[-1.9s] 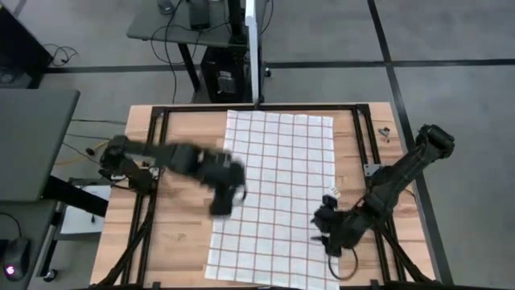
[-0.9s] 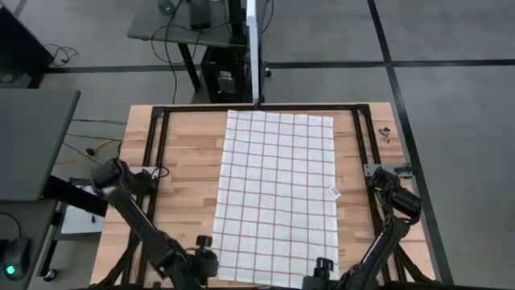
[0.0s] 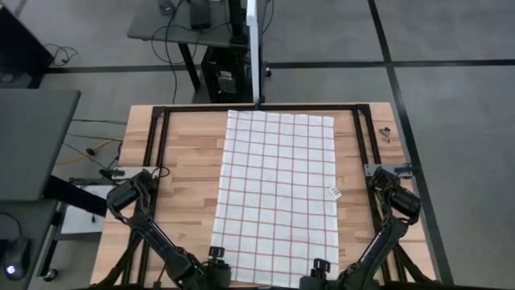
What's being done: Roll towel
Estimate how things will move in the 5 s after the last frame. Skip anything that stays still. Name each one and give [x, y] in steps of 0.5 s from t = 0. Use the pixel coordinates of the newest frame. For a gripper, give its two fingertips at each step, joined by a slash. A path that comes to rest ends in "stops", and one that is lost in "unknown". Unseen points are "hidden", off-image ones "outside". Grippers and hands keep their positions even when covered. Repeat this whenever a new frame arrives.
white checked towel: [275, 200] [275, 200] [275, 200] [273, 201] [268, 212] [269, 195] [270, 187] [269, 182] [268, 176] [268, 172] [268, 168]
robot's left gripper: [227, 274]/[226, 283] [228, 272]/[227, 282] [226, 274]/[226, 274] [210, 267]/[210, 267] [204, 281]/[204, 281] [213, 211]/[213, 211] [223, 173]/[223, 173] [221, 143]/[221, 143] [226, 138]/[226, 138] [224, 134]/[224, 134] [223, 130]/[223, 130]
robot's right gripper: outside/[306, 284] outside/[310, 281] [314, 286]/[314, 285] [318, 287]/[318, 287] outside [319, 209]/[319, 209] [317, 174]/[317, 174] [312, 156]/[312, 156] [312, 149]/[312, 149] [312, 139]/[312, 139] [309, 137]/[309, 137]

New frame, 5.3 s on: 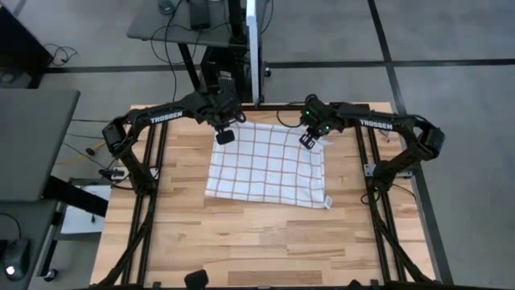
white checked towel: [268, 165] [267, 162] [267, 160] [266, 159] [267, 158] [267, 158] [268, 157] [271, 155] stops
robot's left gripper: [223, 121]/[223, 121] [220, 118]/[220, 118] [217, 114]/[218, 118] [211, 131]/[213, 134] [211, 150]/[213, 152] [215, 147]/[217, 149] [216, 145]/[218, 148] [215, 146]/[217, 149] [220, 141]/[221, 145] [220, 142]/[221, 145] [214, 145]/[214, 148]
robot's right gripper: [313, 131]/[313, 131] [312, 125]/[314, 124] [316, 126]/[324, 120] [306, 124]/[313, 120] [305, 122]/[309, 117] [308, 123]/[309, 122] [307, 123]/[311, 120] [313, 119]/[313, 119] [315, 117]/[315, 117] [315, 117]/[315, 117] [322, 120]/[322, 120]

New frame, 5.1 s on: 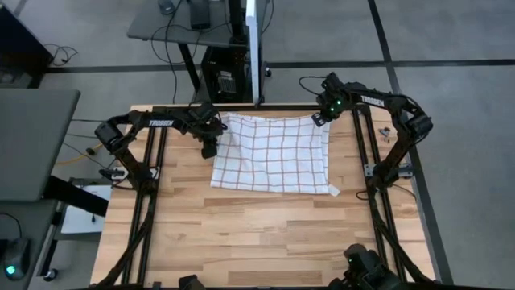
white checked towel: [272, 154] [274, 151] [270, 152] [270, 156] [270, 160] [270, 164] [273, 166] [272, 167] [269, 169] stops
robot's left gripper: [213, 145]/[214, 148] [213, 144]/[214, 147] [219, 128]/[220, 131] [227, 124]/[228, 126] [226, 121]/[227, 124] [216, 132]/[217, 134] [219, 156]/[221, 158] [221, 184]/[223, 186] [218, 196]/[220, 198] [224, 150]/[226, 153] [225, 142]/[227, 143]
robot's right gripper: [323, 120]/[323, 120] [328, 116]/[328, 116] [325, 123]/[332, 120] [281, 149]/[288, 145] [274, 183]/[281, 176] [278, 192]/[285, 184] [288, 154]/[295, 147] [304, 140]/[311, 134] [314, 137]/[322, 132] [289, 152]/[296, 146] [277, 174]/[283, 168]

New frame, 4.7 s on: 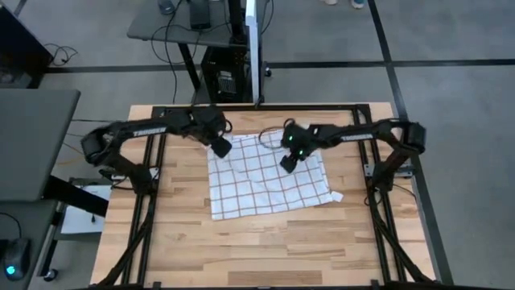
robot's left gripper: [221, 143]/[223, 145] [225, 141]/[228, 143] [226, 142]/[226, 142] [226, 132]/[226, 132] [225, 128]/[226, 131] [223, 125]/[224, 128] [218, 122]/[220, 123] [220, 134]/[222, 136] [218, 130]/[220, 132] [215, 131]/[217, 133] [214, 131]/[216, 133]
robot's right gripper: [282, 165]/[288, 158] [277, 176]/[283, 169] [277, 174]/[284, 168] [280, 175]/[286, 168] [288, 144]/[295, 138] [308, 134]/[317, 131] [302, 140]/[310, 137] [301, 140]/[309, 137] [300, 137]/[307, 135] [307, 138]/[307, 138] [313, 133]/[313, 133]

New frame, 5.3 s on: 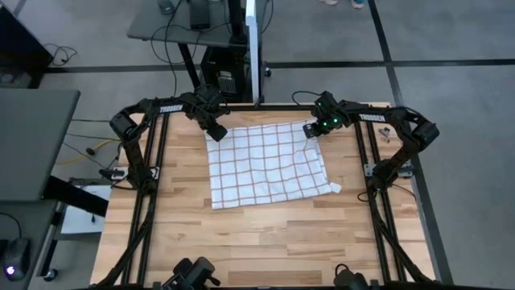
robot's left gripper: [214, 130]/[216, 132] [217, 122]/[219, 124] [219, 147]/[221, 149] [210, 154]/[212, 156] [227, 151]/[229, 153] [221, 193]/[222, 196] [222, 194]/[224, 196] [247, 176]/[248, 179] [233, 194]/[232, 206] [222, 214]/[223, 226] [221, 210]/[224, 221]
robot's right gripper: [310, 134]/[312, 133] [308, 138]/[314, 133] [313, 176]/[318, 170] [321, 188]/[326, 182] [306, 170]/[312, 165] [306, 158]/[312, 153] [312, 152]/[318, 148] [305, 147]/[309, 140] [314, 195]/[311, 180] [313, 205]/[312, 191] [318, 202]/[317, 189]

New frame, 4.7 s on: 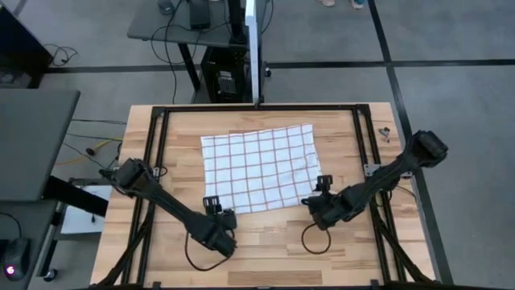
white checked towel: [262, 170] [262, 170] [262, 170] [266, 185] [272, 205] [275, 214] [278, 218] [279, 214] stops
robot's left gripper: [221, 212]/[223, 224] [222, 208]/[225, 218] [221, 210]/[221, 211] [213, 224]/[213, 224] [209, 242]/[209, 242] [209, 249]/[209, 249] [214, 227]/[214, 227] [215, 218]/[215, 218] [218, 211]/[218, 211] [217, 203]/[216, 209] [223, 214]/[222, 219]
robot's right gripper: [314, 204]/[313, 191] [316, 198]/[316, 186] [316, 196]/[316, 193] [314, 219]/[314, 218] [321, 251]/[321, 251] [322, 263]/[322, 263] [317, 265]/[317, 265] [323, 251]/[323, 251] [324, 244]/[324, 244] [324, 245]/[327, 239] [318, 249]/[319, 242]

